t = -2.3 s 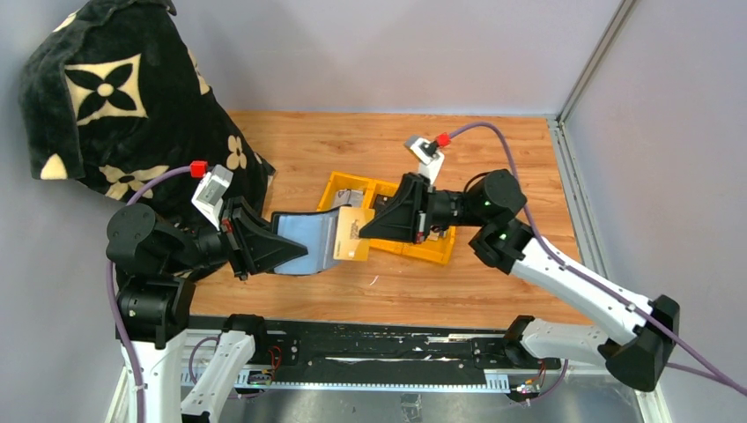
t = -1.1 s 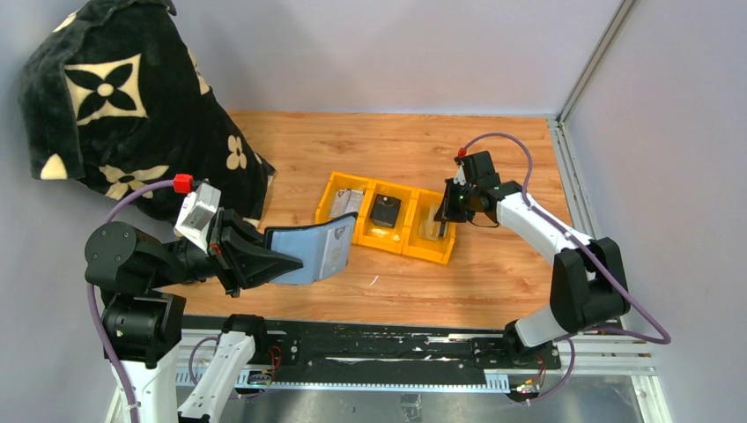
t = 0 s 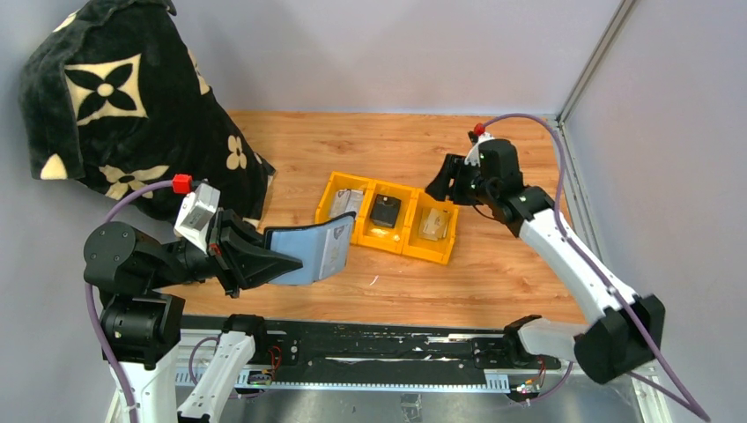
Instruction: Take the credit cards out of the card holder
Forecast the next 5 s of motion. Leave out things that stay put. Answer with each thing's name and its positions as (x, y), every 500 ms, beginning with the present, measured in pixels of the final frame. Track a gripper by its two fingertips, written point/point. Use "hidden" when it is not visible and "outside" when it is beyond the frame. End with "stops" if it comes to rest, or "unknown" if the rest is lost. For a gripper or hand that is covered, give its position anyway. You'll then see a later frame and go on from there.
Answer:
card holder with blue lining: (309, 250) (309, 247) (309, 244) (307, 243) (303, 243) (303, 259) (303, 283) (301, 293) (299, 285) (298, 271) (298, 248)
silver credit card: (336, 247) (337, 243) (337, 239) (326, 246) (310, 256) hidden hidden hidden hidden (308, 261) (303, 235)
robot's left gripper: (302, 256)/(302, 259) (300, 248)/(300, 251) (299, 248)/(299, 251) (298, 237)/(299, 240) (271, 213)/(290, 230) (257, 234)/(285, 279) (287, 252)/(299, 290) (302, 273)/(304, 292) (300, 279)/(300, 280) (299, 268)/(299, 269) (289, 232)/(289, 233)
robot's right gripper: (426, 189)/(444, 191) (369, 240)/(362, 216) (335, 275)/(324, 248) (323, 251)/(323, 247) (305, 262)/(306, 258) (321, 261)/(322, 256) (324, 290)/(324, 286) (315, 298)/(315, 293) (325, 299)/(325, 278) (327, 266)/(321, 246) (361, 275)/(348, 242)

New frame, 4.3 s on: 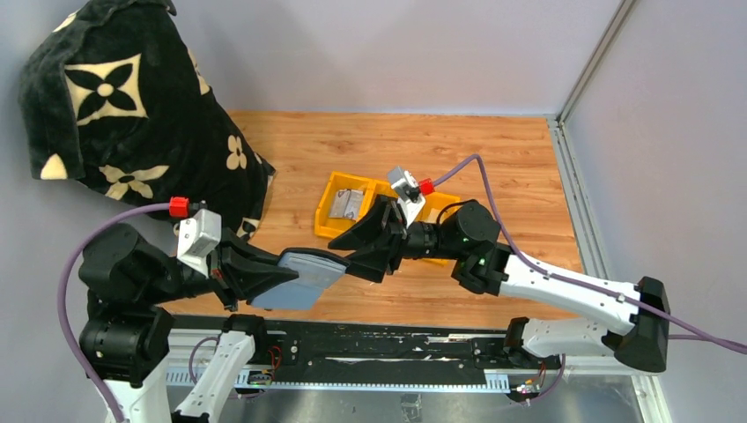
card holder with blue lining: (298, 279) (298, 256) (298, 236) (311, 232) (327, 228) (337, 251) (341, 261) (338, 255) (335, 251) (331, 248) (327, 245)
silver credit card: (310, 270) (305, 244) (300, 221) (308, 219) (317, 216) (318, 240) (320, 255) (316, 250) stops
robot's left gripper: (298, 266)/(298, 267) (292, 251)/(293, 251) (289, 221)/(290, 222) (295, 216)/(295, 217) (303, 211)/(314, 232) (319, 249)/(321, 267) (322, 274)/(322, 276) (320, 268)/(320, 269) (320, 262)/(323, 279) (323, 271)/(323, 275) (321, 261)/(322, 263)
robot's right gripper: (330, 268)/(327, 248) (346, 269)/(337, 241) (336, 259)/(330, 226) (315, 233)/(311, 213) (326, 222)/(326, 221) (323, 265)/(323, 264) (325, 263)/(325, 260) (336, 260)/(337, 254) (329, 246)/(329, 246) (329, 268)/(329, 268) (346, 225)/(355, 213)

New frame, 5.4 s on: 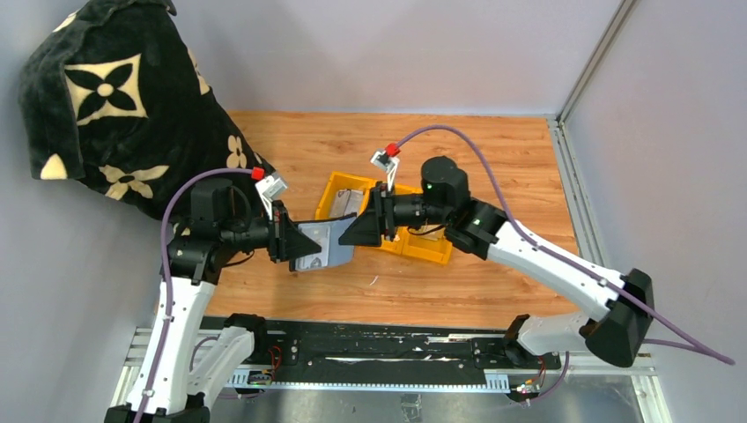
robot's right gripper: (339, 240)/(344, 233) (326, 240)/(329, 236) (324, 239)/(325, 239) (321, 240)/(321, 240) (332, 243)/(332, 243) (335, 245)/(335, 245) (334, 246)/(335, 241) (325, 239)/(325, 238) (325, 239)/(325, 239) (335, 243)/(335, 243) (336, 238)/(336, 238)

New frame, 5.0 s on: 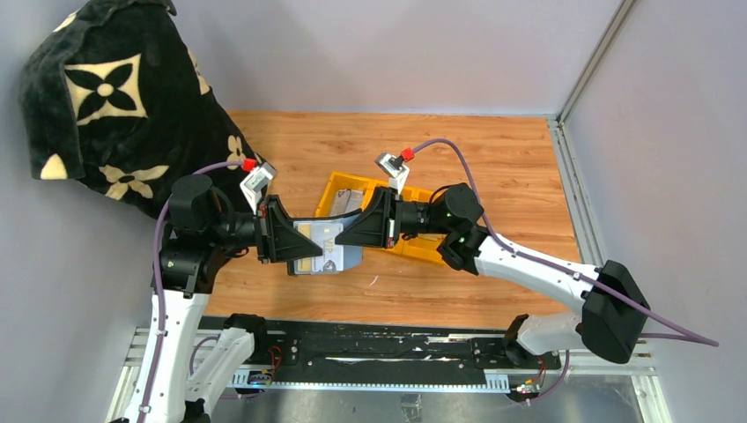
card holder with blue lining: (323, 244) (323, 243) (323, 243) (321, 235) (314, 229) (310, 235) (312, 240) (313, 243) (316, 248) (316, 255) (321, 259)
silver credit card: (326, 247) (334, 247) (339, 248) (362, 235) (381, 212) (362, 195) (347, 196) (347, 201) (347, 204) hidden (347, 204)
gold credit card: (312, 248) (312, 247) (312, 247) (311, 238) (306, 232) (302, 239) (301, 245) (301, 248) (302, 253) (303, 257) (302, 259)
robot's left gripper: (323, 248)/(322, 249) (323, 246)/(323, 247) (323, 245)/(323, 246) (323, 238)/(323, 240) (314, 231)/(315, 232) (308, 239)/(309, 241) (309, 243)/(310, 246) (309, 246)/(310, 248) (312, 252)/(312, 255) (314, 259)/(315, 261) (313, 258)/(314, 261)
robot's right gripper: (335, 238)/(335, 238) (343, 237)/(343, 236) (346, 238)/(346, 238) (367, 231)/(367, 231) (401, 206)/(401, 206) (363, 178)/(363, 178) (346, 183)/(346, 183) (350, 179)/(363, 182) (354, 178)/(356, 160) (335, 254)/(324, 228) (317, 247)/(317, 246)

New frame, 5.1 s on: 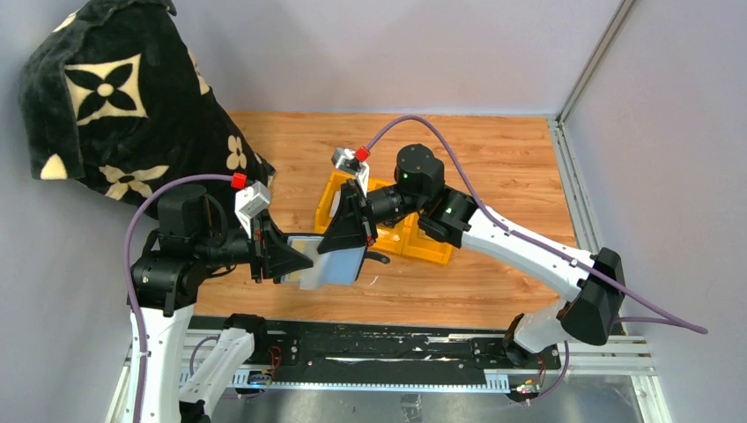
card holder with blue lining: (322, 259) (331, 260) (330, 259) (320, 256) (310, 256) (300, 260) (293, 264) (309, 263) (325, 262) (330, 263) (331, 260)
gold credit card: (301, 259) (311, 260) (311, 258) (304, 253) (296, 253) (295, 254) (295, 255) (307, 254) (318, 255) (322, 258) (324, 253)
robot's left gripper: (313, 259)/(314, 261) (313, 256)/(314, 264) (310, 247)/(310, 250) (301, 242)/(302, 245) (303, 244)/(305, 247) (305, 244)/(305, 245) (304, 235)/(305, 236) (307, 220)/(309, 224) (313, 241)/(319, 259) (322, 264)/(324, 273) (325, 266)/(325, 267)
robot's right gripper: (317, 247)/(317, 247) (333, 248)/(333, 248) (339, 257)/(332, 238) (316, 224)/(325, 201) (306, 233)/(318, 207) (322, 249)/(332, 220) (321, 260)/(325, 230) (316, 248)/(316, 248) (328, 256)/(328, 255) (332, 260)/(332, 260) (332, 257)/(332, 240)

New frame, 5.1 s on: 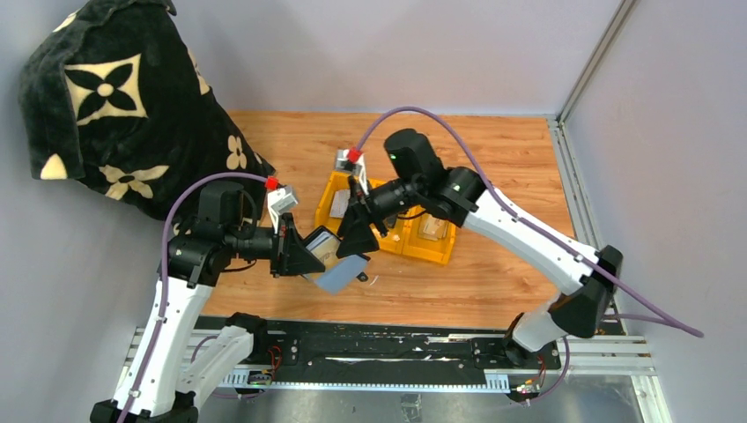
card holder with blue lining: (331, 259) (335, 254) (339, 254) (336, 249) (331, 240) (329, 237) (328, 236) (329, 237) stops
robot's left gripper: (325, 265)/(326, 266) (326, 252)/(326, 253) (329, 254)/(330, 261) (330, 257)/(331, 257) (328, 241)/(328, 241) stops
robot's right gripper: (336, 254)/(336, 236) (343, 253)/(343, 252) (346, 255)/(346, 255) (349, 260)/(348, 254) (370, 211)/(376, 201) (341, 229)/(342, 224) (337, 236)/(337, 232) (338, 238)/(339, 235) (329, 243)/(329, 242) (335, 248)/(335, 248) (344, 251)/(344, 251)

